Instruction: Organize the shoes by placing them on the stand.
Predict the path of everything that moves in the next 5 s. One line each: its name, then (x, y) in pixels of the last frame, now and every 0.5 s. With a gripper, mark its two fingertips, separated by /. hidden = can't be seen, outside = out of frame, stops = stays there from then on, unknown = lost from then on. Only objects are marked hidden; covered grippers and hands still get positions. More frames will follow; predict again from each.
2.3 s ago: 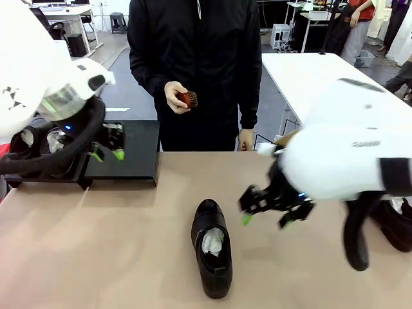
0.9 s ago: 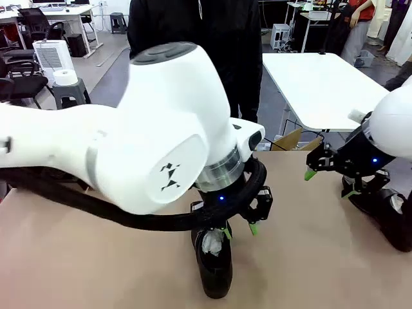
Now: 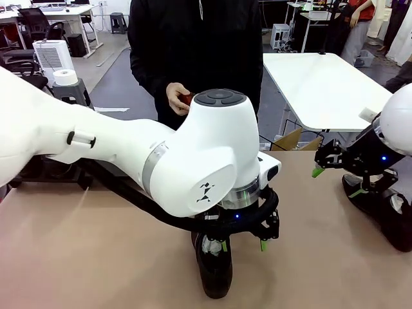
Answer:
black leather shoe: (212, 248) (212, 248) (212, 248) (213, 247) (210, 234) (173, 188) (142, 161) (122, 143) (107, 133) stops
robot's left gripper: (264, 247)/(229, 247) (254, 250)/(222, 249) (245, 256)/(224, 256) (231, 257)/(229, 257) (231, 247)/(229, 247) (174, 184)/(172, 184) (180, 193)/(178, 193) (135, 150)/(133, 149) (113, 144)/(112, 144) (117, 140)/(116, 140) (117, 143)/(116, 143)
robot's right gripper: (349, 194)/(315, 175) (348, 194)/(314, 175) (348, 194)/(314, 175) (344, 192)/(311, 173) (343, 192)/(309, 174) (312, 197)/(279, 181) (307, 200)/(273, 185) stops

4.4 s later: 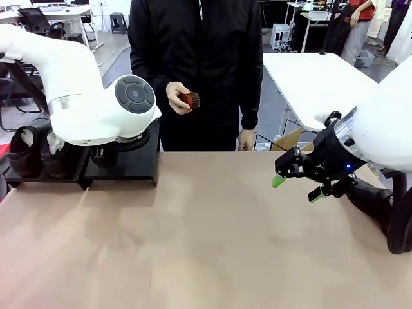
black leather shoe: (109, 133) (109, 134) (109, 135) (108, 136) (107, 138) (106, 141) stops
robot's left gripper: (117, 142)/(116, 142) (116, 141)/(115, 141) (119, 145)/(118, 145) (114, 143)/(113, 142) (115, 146)/(113, 146) (115, 148)/(114, 147) (115, 147)/(102, 144) (111, 138)/(95, 135) (113, 142)/(98, 139) (149, 152)/(133, 151) (161, 161)/(144, 162)
robot's right gripper: (309, 199)/(275, 184) (309, 199)/(275, 184) (309, 199)/(275, 184) (309, 199)/(275, 184) (309, 199)/(275, 184) (309, 199)/(275, 184) (309, 199)/(275, 184) (309, 199)/(275, 184) (309, 199)/(275, 184) (309, 199)/(275, 184) (322, 201)/(287, 190)

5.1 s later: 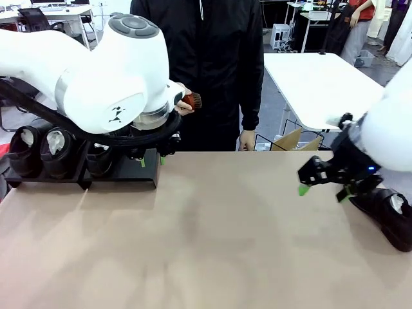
robot's right gripper: (334, 201)/(298, 192) (359, 198)/(322, 192) (353, 206)/(318, 206) (385, 215)/(354, 220) (408, 220)/(378, 224) (392, 213)/(365, 220) (394, 206)/(367, 213) (404, 201)/(375, 208) (402, 211)/(376, 218) (399, 211)/(374, 219) (393, 212)/(371, 219)

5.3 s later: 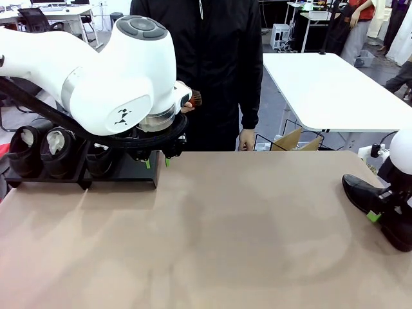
black leather shoe: (384, 211) (384, 211) (381, 205) (366, 176) (331, 195) (318, 196) (252, 214) (242, 223) (237, 232) stops
robot's right gripper: (386, 214)/(372, 219) (381, 217)/(378, 218) (382, 210)/(380, 210) (358, 174)/(356, 173) (320, 192)/(318, 191) (302, 195)/(300, 195) (241, 218)/(239, 218) (233, 227)/(231, 227) (233, 230)/(221, 229) (236, 221)/(207, 215) (244, 225)/(209, 220)

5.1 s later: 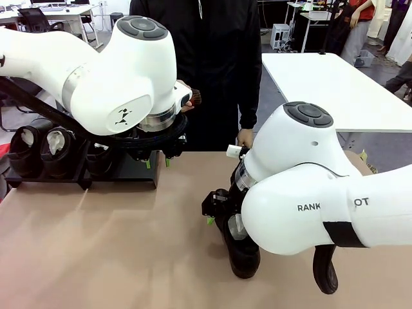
black leather shoe: (236, 234) (236, 234) (236, 234) (236, 234) (236, 234) (236, 234) (236, 234) (236, 234) (237, 234) (237, 230) (214, 205)
robot's left gripper: (168, 163)/(151, 164) (168, 163)/(151, 164) (176, 169)/(158, 171) (217, 210)/(198, 215) (225, 218)/(204, 223) (238, 227)/(206, 232) (242, 232)/(211, 236) (239, 241)/(215, 244) (231, 243)/(225, 243) (233, 242)/(231, 243) (211, 217)/(209, 217)
robot's right gripper: (244, 225)/(210, 220) (244, 224)/(210, 219) (301, 175)/(265, 168) (374, 189)/(338, 174) (367, 177)/(330, 163) stops

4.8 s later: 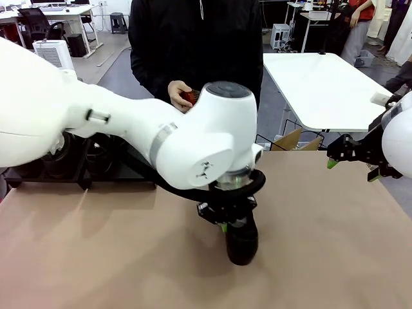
black leather shoe: (234, 218) (183, 185) (184, 179) (177, 167) (158, 145) (143, 136) (140, 138) (141, 140) stops
robot's left gripper: (229, 229)/(227, 229) (174, 194)/(172, 194) (178, 203)/(177, 203) (165, 168)/(163, 168) (145, 148)/(144, 148) (127, 143)/(126, 143) (128, 147)/(127, 147) (131, 147)/(129, 147) (132, 147)/(125, 147) (133, 137)/(110, 136) (144, 128)/(109, 130)

